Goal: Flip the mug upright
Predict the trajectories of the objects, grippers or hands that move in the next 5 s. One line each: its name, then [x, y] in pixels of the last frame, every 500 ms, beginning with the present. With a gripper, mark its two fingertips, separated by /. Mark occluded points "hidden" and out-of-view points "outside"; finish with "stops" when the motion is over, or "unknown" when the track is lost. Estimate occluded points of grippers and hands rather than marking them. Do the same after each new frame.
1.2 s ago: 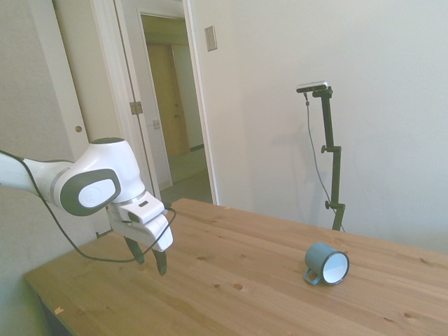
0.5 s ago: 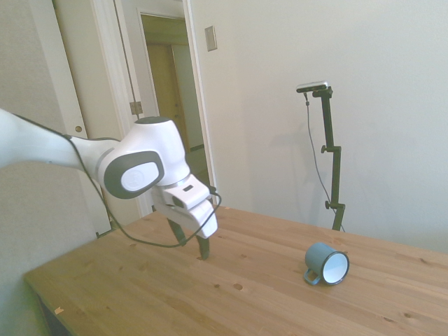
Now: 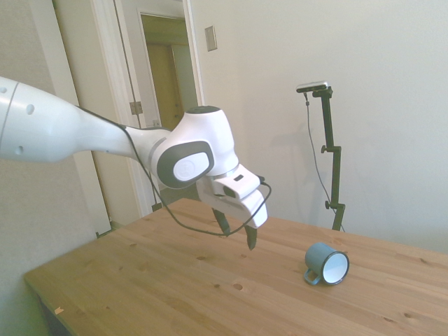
blue enamel mug: [326, 264] [326, 264] [326, 264] [326, 264] [326, 264] [326, 263] [324, 262] [322, 260] [319, 258] [328, 255] [350, 251]
gripper: [255, 245]/[233, 233] [331, 255]/[304, 234] [359, 263]/[332, 239] [343, 265]/[320, 241] [332, 265]/[312, 240] [326, 260]/[308, 235] [324, 258]/[306, 233] [321, 256]/[308, 237] [318, 250]/[312, 242] [319, 243]/[318, 242] [340, 221]/[340, 221]

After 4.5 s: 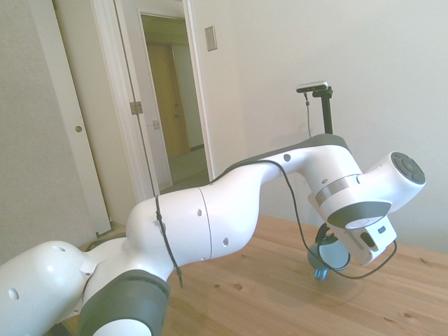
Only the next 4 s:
blue enamel mug: [328, 255] [350, 251] [371, 247] [367, 252] [357, 260] [352, 264] stops
gripper: [319, 243]/[318, 242] [340, 221]/[340, 221] [354, 233]/[354, 233] [345, 243]/[345, 243] [337, 251]/[337, 251] [336, 256]/[336, 256] [335, 250]/[335, 250] [340, 236]/[326, 232] [348, 234]/[324, 226]

